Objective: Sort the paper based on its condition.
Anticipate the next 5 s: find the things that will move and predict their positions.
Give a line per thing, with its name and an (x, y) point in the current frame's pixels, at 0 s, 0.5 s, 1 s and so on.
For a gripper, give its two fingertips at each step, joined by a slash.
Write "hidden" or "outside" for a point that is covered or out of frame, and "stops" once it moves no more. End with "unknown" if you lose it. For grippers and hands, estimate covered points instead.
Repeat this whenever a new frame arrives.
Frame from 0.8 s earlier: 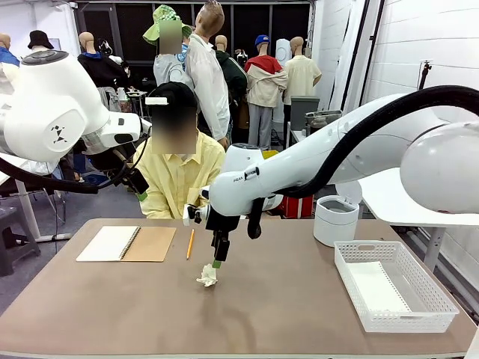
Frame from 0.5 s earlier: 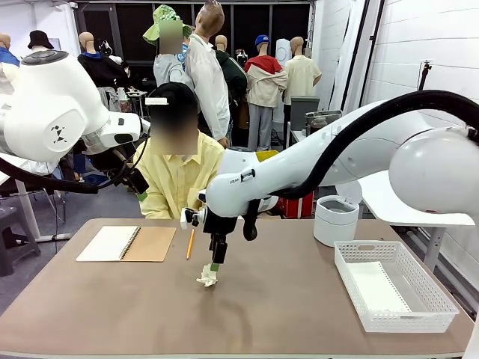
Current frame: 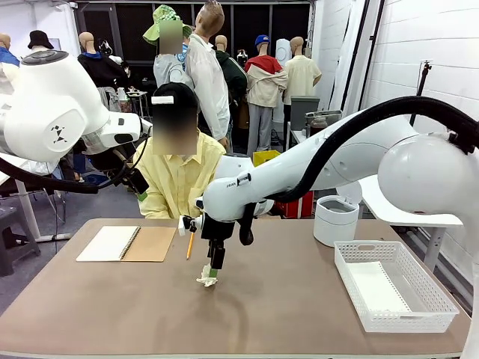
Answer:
crumpled white paper: (207, 275) (207, 275) (207, 275) (205, 275) (204, 275) (213, 252) (261, 222) (298, 207) (311, 202) (324, 198) (336, 196)
robot's right gripper: (211, 258)/(211, 276) (211, 265)/(212, 282) (209, 267)/(210, 283) (209, 271)/(210, 283) (208, 276)/(208, 279) (207, 267)/(207, 268) (270, 220)/(270, 221) (302, 210)/(301, 211) (304, 210)/(303, 211) (331, 201)/(330, 201) (342, 197)/(341, 198)

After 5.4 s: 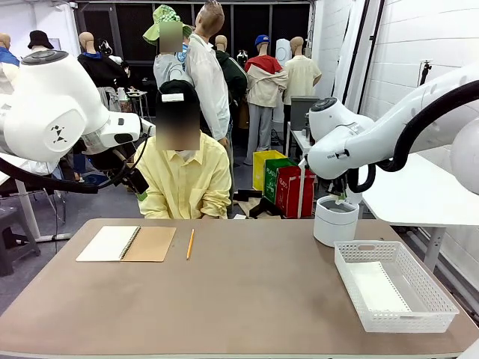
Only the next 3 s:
robot's right gripper: (345, 198)/(344, 199) (344, 199)/(343, 199) (345, 199)/(344, 199) (347, 194)/(342, 202) (351, 189)/(338, 204) stops

